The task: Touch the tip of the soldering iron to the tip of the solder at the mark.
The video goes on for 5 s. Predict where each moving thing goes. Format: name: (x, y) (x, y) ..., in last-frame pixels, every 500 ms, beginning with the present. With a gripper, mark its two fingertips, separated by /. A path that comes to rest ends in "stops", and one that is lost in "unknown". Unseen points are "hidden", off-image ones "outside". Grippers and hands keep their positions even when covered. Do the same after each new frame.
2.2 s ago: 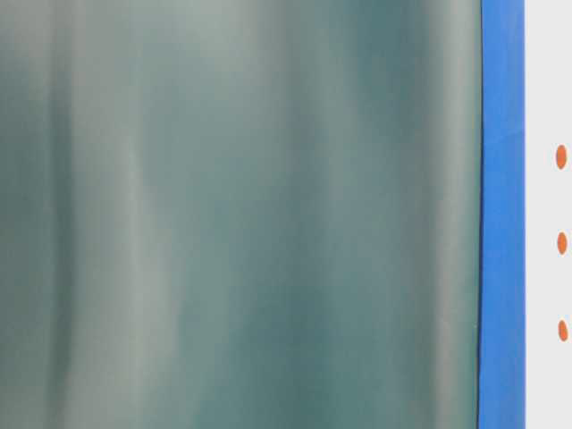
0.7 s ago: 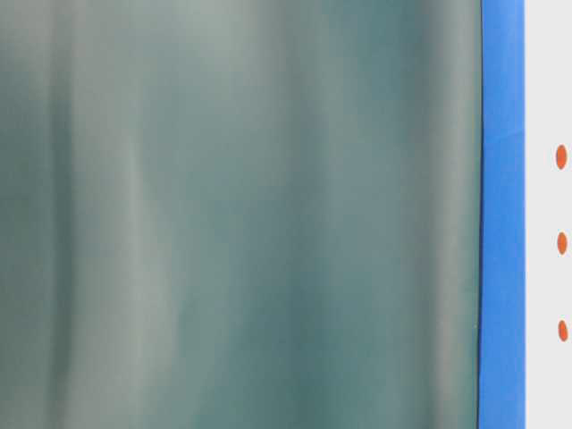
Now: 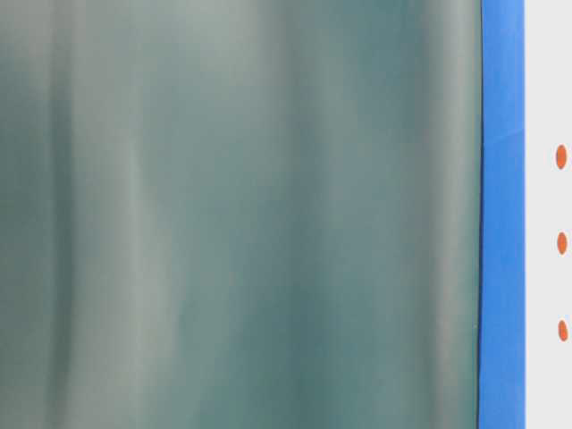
red-handled soldering iron: hidden hidden hidden hidden (561, 21) (517, 66) (473, 78) (444, 85) (442, 88) (441, 94) (442, 97)
yellow solder wire: hidden hidden hidden hidden hidden (505, 371) (479, 355) (462, 345) (467, 366) (462, 389) (486, 389)
left gripper: outside outside outside outside outside outside outside (442, 387)/(437, 382) (445, 410)/(440, 405) outside outside
right gripper: outside outside outside outside outside outside outside (456, 34)/(447, 36) (454, 38)/(445, 40) (454, 47)/(445, 49) (455, 51)/(446, 53)

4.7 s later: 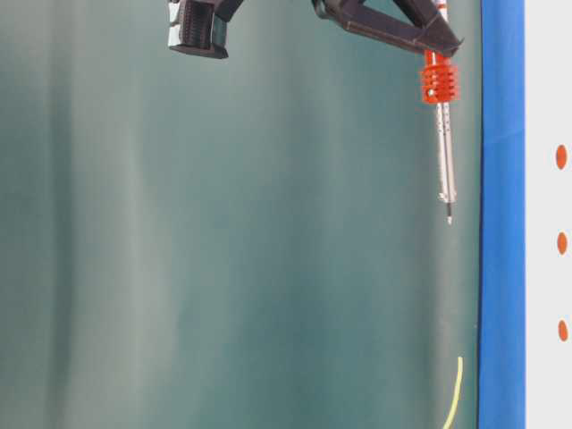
red-handled soldering iron: (442, 97) (442, 97) (442, 97) (468, 125) (499, 153) (525, 174) (533, 178) stops
yellow solder wire: (456, 395) (507, 384) (561, 388) stops
right gripper: (455, 51)/(446, 53) (455, 51)/(446, 53) (457, 51)/(448, 53) (483, 96)/(474, 98) (515, 135)/(506, 136) (542, 156)/(533, 157) (550, 160)/(541, 161) stops

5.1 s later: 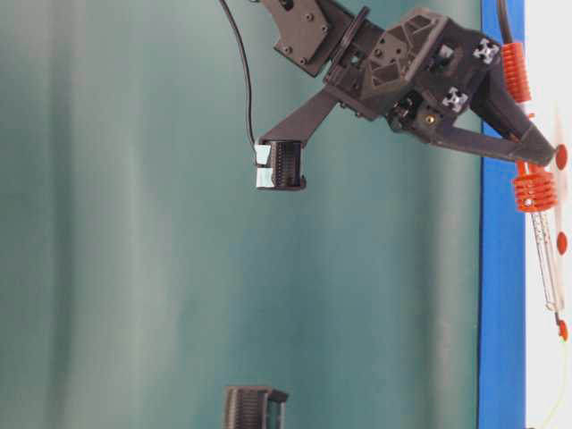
red-handled soldering iron: (534, 177) (534, 177) (500, 172) (443, 110) (449, 100) (460, 99) (476, 96) (512, 101) (537, 107) stops
yellow solder wire: (563, 388) (482, 401) (449, 412) (456, 411) (478, 396) (511, 360) (549, 334) (549, 334) (549, 335) (552, 337) (554, 338)
left gripper: outside outside outside outside outside (527, 349)/(521, 342) (554, 338)/(547, 331) (554, 338)/(547, 331) (555, 339)/(548, 332) stops
right gripper: (551, 159)/(542, 160) (551, 159)/(542, 160) (517, 153)/(508, 154) (459, 72)/(450, 74) (464, 50)/(455, 52) (475, 49)/(466, 51) (491, 47)/(482, 49) (525, 55)/(516, 57) (552, 63)/(543, 64) stops

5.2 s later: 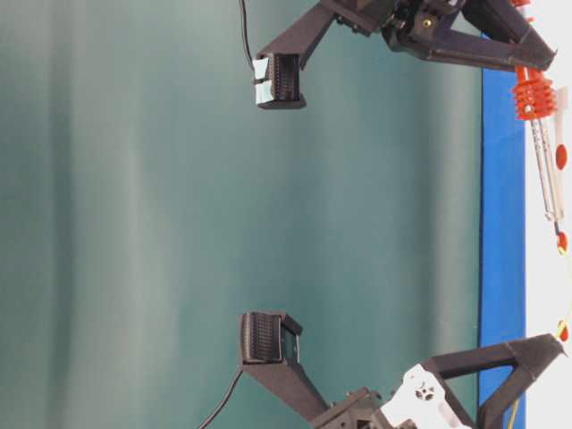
red-handled soldering iron: (536, 108) (535, 110) (535, 110) (535, 110) (535, 110) (535, 110) (494, 87) (482, 57) (484, 56) (485, 56) (498, 53)
yellow solder wire: (555, 339) (556, 340) (556, 340) (547, 340) (507, 338) (473, 386) (474, 386) (477, 372) (471, 321) (487, 299) (508, 290)
left gripper: (559, 342)/(552, 335) (560, 344)/(553, 337) (560, 344)/(553, 337) (547, 352)/(540, 345) (490, 387)/(483, 380) outside outside outside (478, 324)/(472, 317) (529, 252)/(522, 245) (554, 239)/(547, 231)
right gripper: (551, 63)/(542, 65) (551, 65)/(542, 67) (551, 65)/(542, 67) (551, 65)/(542, 67) (551, 65)/(542, 67) (551, 65)/(542, 67) (510, 43)/(501, 45) outside outside outside outside

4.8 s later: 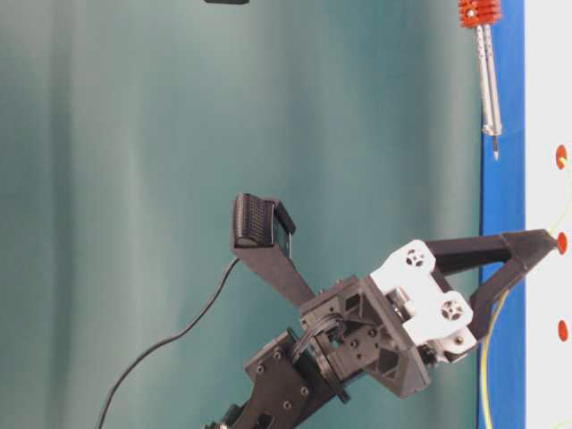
red-handled soldering iron: (485, 55) (515, 50) (540, 57) (541, 57) (541, 57) (541, 57) (541, 57) (541, 57) (541, 57) (527, 55) (426, 59)
yellow solder wire: (508, 290) (508, 290) (508, 290) (507, 291) (507, 293) (508, 293) (508, 293) (508, 293) (436, 319) (416, 339) (391, 376)
left gripper: (554, 239)/(547, 231) (554, 239)/(547, 231) (554, 239)/(547, 231) (553, 239)/(546, 232) (554, 241)/(546, 234) (554, 242)/(547, 235) (554, 242)/(547, 235) (554, 242)/(547, 235) (444, 318)/(438, 311) (404, 396)/(397, 390) outside

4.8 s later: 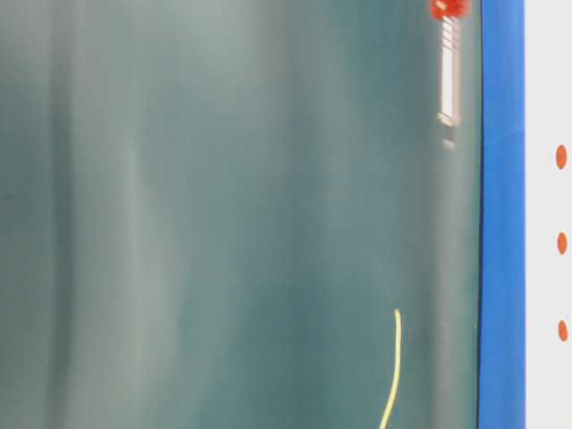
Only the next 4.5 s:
red-handled soldering iron: (450, 59) (387, 59) (363, 59) hidden hidden hidden hidden hidden hidden hidden
yellow solder wire: (396, 371) (383, 386) (481, 413) hidden hidden hidden hidden hidden hidden hidden

